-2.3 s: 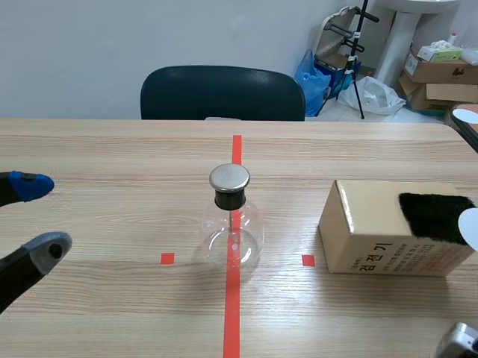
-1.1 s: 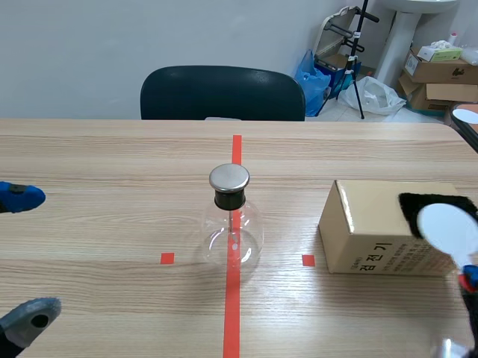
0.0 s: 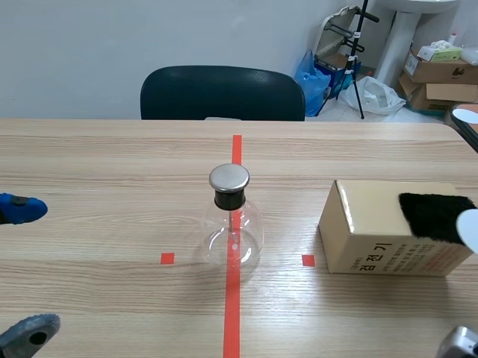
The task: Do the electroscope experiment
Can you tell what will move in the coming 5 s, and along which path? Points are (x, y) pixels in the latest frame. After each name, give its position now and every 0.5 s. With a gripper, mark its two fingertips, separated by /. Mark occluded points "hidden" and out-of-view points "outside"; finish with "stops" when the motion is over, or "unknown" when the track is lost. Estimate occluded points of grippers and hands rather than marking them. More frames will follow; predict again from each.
white round paddle with red handle: (477, 239) (450, 248) (475, 247) (476, 246) (460, 235) (426, 203) (393, 172) (364, 161) (327, 168) (320, 171) (310, 168)
robot's left gripper: (44, 216)/(51, 315) (44, 216)/(52, 316) (44, 217)/(52, 317) (44, 217)/(51, 316) (45, 217)/(52, 317) (45, 218)/(52, 318) (45, 218)/(52, 318) (50, 226)/(59, 324) (108, 271)/(108, 271) (168, 247)/(168, 247) (174, 240)/(174, 240)
robot's right gripper: outside (477, 289)/(477, 288) (465, 289)/(466, 289) outside outside (455, 218)/(456, 217) (398, 201)/(399, 200) (362, 186)/(363, 185) (327, 194)/(328, 193) (324, 199)/(325, 198) (313, 189)/(313, 188)

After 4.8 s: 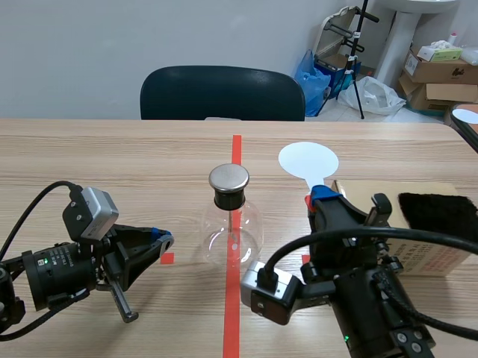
white round paddle with red handle: (311, 172) (308, 163) (308, 167) (308, 167) (308, 167) (308, 167) (308, 167) (308, 167) (310, 167) (311, 167) (299, 170)
robot's left gripper: (173, 240)/(173, 240) (179, 244)/(179, 244) (181, 246)/(181, 246) (181, 246)/(181, 246) (181, 246)/(181, 246) (181, 246)/(181, 246) (181, 244)/(181, 244) (183, 243)/(183, 243) (183, 241)/(183, 241) (183, 246)/(183, 246) (183, 253)/(183, 253)

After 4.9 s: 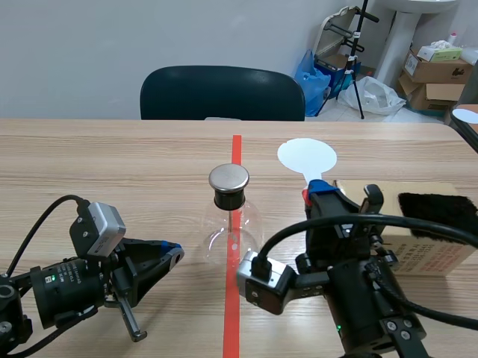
white round paddle with red handle: (308, 168) (260, 178) (239, 185) (236, 186) (268, 180) (307, 173) (347, 166) (307, 170) (266, 176) (241, 184) (240, 184)
robot's right gripper: (313, 194)/(313, 193) (272, 206)/(272, 205) (253, 214)/(253, 213) (253, 214)/(253, 213) (288, 200)/(288, 199) (337, 192)/(338, 191) (347, 192)/(347, 191) (336, 192)/(337, 191) (276, 204)/(276, 203) (256, 212)/(256, 211) (256, 212)/(256, 211)

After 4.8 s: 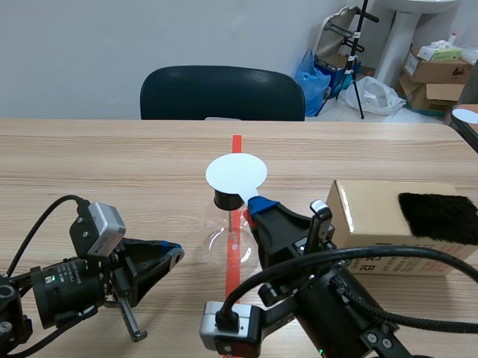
white round paddle with red handle: (240, 184) (250, 182) (297, 171) (340, 166) (351, 166) stops
robot's right gripper: (256, 212)/(256, 211) (256, 212)/(256, 211) (307, 195)/(307, 194) (344, 192)/(345, 191) (351, 192)/(351, 191) stops

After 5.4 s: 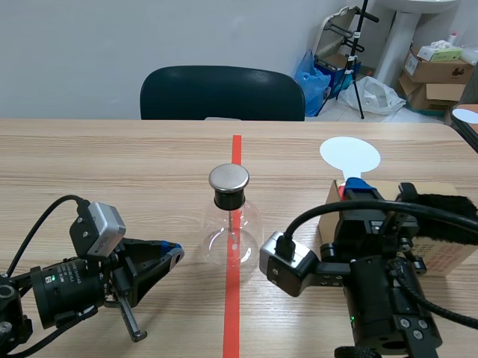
white round paddle with red handle: (351, 166) (274, 176) (245, 183) (242, 184) (242, 184) (242, 184) (242, 184) (242, 184) (242, 184) (242, 184) (246, 183)
robot's right gripper: (350, 192)/(351, 191) (282, 202)/(282, 201) (257, 212)/(257, 211) stops

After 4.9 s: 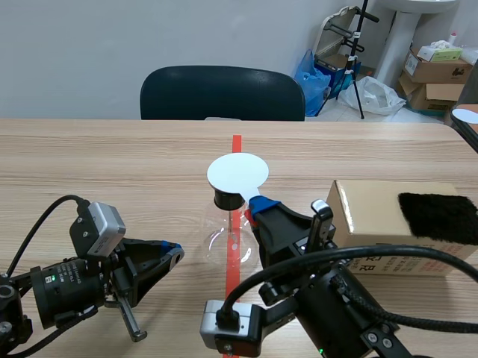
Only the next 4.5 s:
white round paddle with red handle: (242, 184) (262, 177) (332, 166) (356, 167) (334, 168) (279, 175) (248, 182) (258, 179) (279, 174) (332, 166)
robot's right gripper: (257, 212)/(257, 211) (275, 204)/(275, 203) (335, 192)/(336, 191) (362, 192)/(363, 191) (348, 192)/(348, 191) (281, 202)/(281, 201) (257, 212)/(257, 211) (257, 212)/(257, 211) (291, 199)/(292, 198) (342, 192)/(342, 191)

